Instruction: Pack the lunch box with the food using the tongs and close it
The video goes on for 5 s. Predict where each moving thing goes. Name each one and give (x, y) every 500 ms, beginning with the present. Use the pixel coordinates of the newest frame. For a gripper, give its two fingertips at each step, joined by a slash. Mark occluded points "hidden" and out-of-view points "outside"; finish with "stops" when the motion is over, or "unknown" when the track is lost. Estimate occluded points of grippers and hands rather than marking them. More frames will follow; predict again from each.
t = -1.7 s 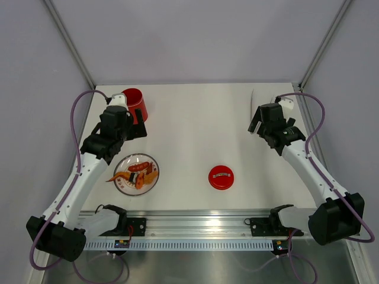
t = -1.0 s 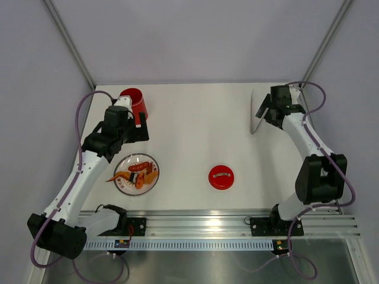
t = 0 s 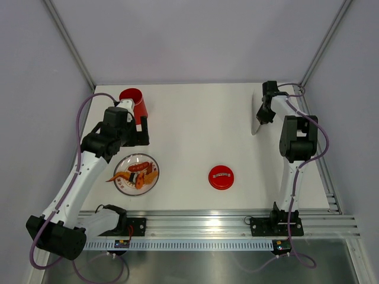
metal tongs: (258, 112) (228, 116) (202, 131) (190, 143) stops
red cylindrical lunch box: (134, 106) (134, 106) (134, 106) (134, 106) (134, 106) (134, 106) (134, 106) (134, 106) (137, 109) (135, 119) (133, 128)
robot's left gripper: (126, 138)/(148, 137) (122, 135)/(145, 133) (121, 136)/(143, 133) (118, 140)/(141, 136) (115, 142)/(138, 138) (109, 143)/(132, 137) (110, 115)/(126, 105) (113, 101)/(126, 92) (122, 105)/(125, 103) (119, 115)/(120, 114) (119, 129)/(119, 129)
robot's right gripper: (261, 123)/(262, 123) (243, 123)/(243, 123) (205, 143)/(205, 143) (196, 151)/(200, 151) (192, 138)/(208, 138) (198, 136)/(216, 136) (198, 140)/(216, 140) (202, 141)/(220, 141) (203, 143)/(221, 144) (202, 145)/(220, 145) (199, 146)/(217, 147)

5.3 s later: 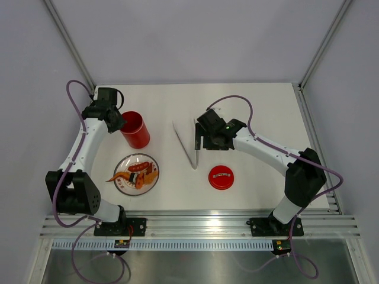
metal tongs: (189, 144) (189, 144) (189, 144) (189, 145) (192, 147) (191, 155) (180, 174) (172, 175) (168, 173) (168, 172) (166, 174)
robot's left gripper: (119, 127)/(119, 127) (120, 129)/(121, 128) (112, 134)/(131, 125) (99, 129)/(120, 117) (95, 138)/(116, 126) stops
robot's right gripper: (198, 147)/(216, 147) (194, 152)/(213, 150) (186, 155)/(204, 152) (183, 152)/(198, 148) (194, 150)/(196, 149) (193, 162)/(194, 161) (183, 179)/(186, 176) (177, 180)/(181, 176) (177, 180)/(181, 174) (175, 177)/(180, 169) (169, 178)/(173, 168)

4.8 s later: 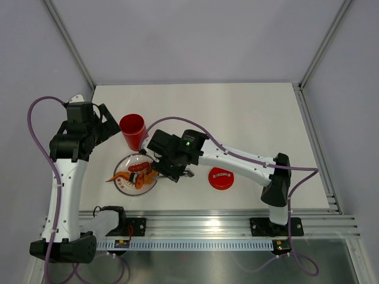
metal tongs: (167, 172) (164, 175) (164, 175) (165, 176) (167, 177) (169, 179) (166, 178) (166, 177) (165, 176) (162, 173) (159, 167)
golden fried food piece: (150, 177) (150, 177) (150, 177) (150, 177) (148, 177) (148, 177) (148, 177) (148, 176) (149, 176) (149, 174) (146, 167)
robot's right gripper: (172, 179)/(176, 170) (169, 180)/(173, 170) (169, 181)/(173, 170) (170, 181)/(174, 170) (171, 183)/(174, 172) (172, 186)/(176, 176) (170, 184)/(175, 172) (171, 182)/(174, 174) (171, 181)/(173, 174) (169, 179)/(171, 172) (163, 175)/(166, 168)

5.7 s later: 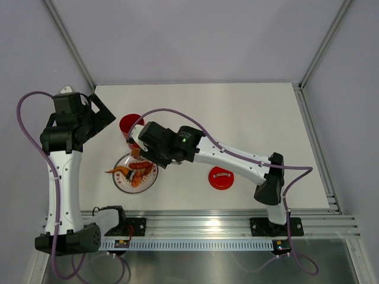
metal tongs: (156, 156) (150, 139) (148, 131) (148, 131) (147, 131) (148, 133) (149, 130) (154, 130) (170, 157) (162, 181) (155, 185)
golden fried food piece: (138, 154) (132, 129) (131, 120) (132, 120) (131, 120) (133, 121) hidden hidden hidden hidden hidden
robot's right gripper: (158, 161)/(162, 154) (153, 142)/(157, 136) (151, 133)/(156, 127) (151, 134)/(156, 128) (149, 135)/(154, 130) (149, 137)/(156, 129) (150, 136)/(154, 131) (158, 128)/(161, 125) (175, 167)/(178, 164) (163, 189)/(167, 185) (157, 195)/(163, 188)

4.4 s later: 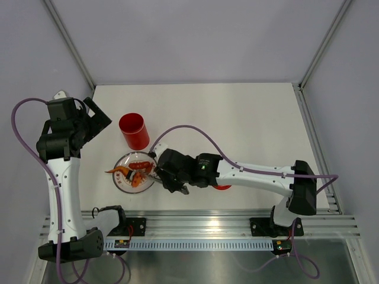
metal tongs: (163, 180) (157, 185) (152, 187) (150, 187) (151, 188) (151, 188) (149, 187) (147, 186) (146, 185) (146, 184) (145, 181)
black and white sushi roll: (131, 175) (131, 175) (131, 175) (131, 175) (131, 175) (132, 175) (132, 174) (131, 171) (129, 169) (127, 169) (125, 167)
robot's right gripper: (165, 185)/(168, 182) (159, 194)/(164, 188) (154, 194)/(162, 186) (150, 198)/(160, 189) (156, 195)/(165, 187) (156, 195)/(166, 187) (152, 195)/(161, 188) (147, 192)/(156, 183) (147, 193)/(156, 184) (147, 191)/(154, 184) (147, 189)/(152, 183)

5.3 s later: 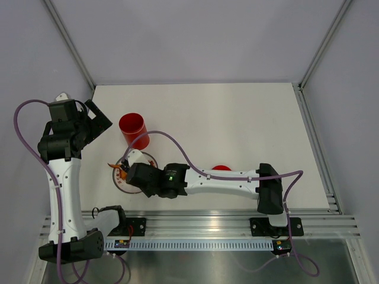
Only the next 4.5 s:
metal tongs: (144, 179) (146, 160) (149, 140) (147, 132) (145, 137) (145, 136) (149, 135) (159, 140) (162, 159) (164, 175)
black and white sushi roll: (124, 166) (127, 145) (131, 122) (130, 115) (129, 121) (130, 122) hidden hidden hidden hidden
robot's right gripper: (145, 186)/(150, 181) (148, 176)/(153, 171) (155, 146)/(160, 142) (149, 137)/(154, 134) (148, 142)/(152, 138) (146, 141)/(153, 137) (145, 136)/(150, 133) (166, 142)/(170, 140) (171, 175)/(175, 173) (166, 182)/(172, 179)

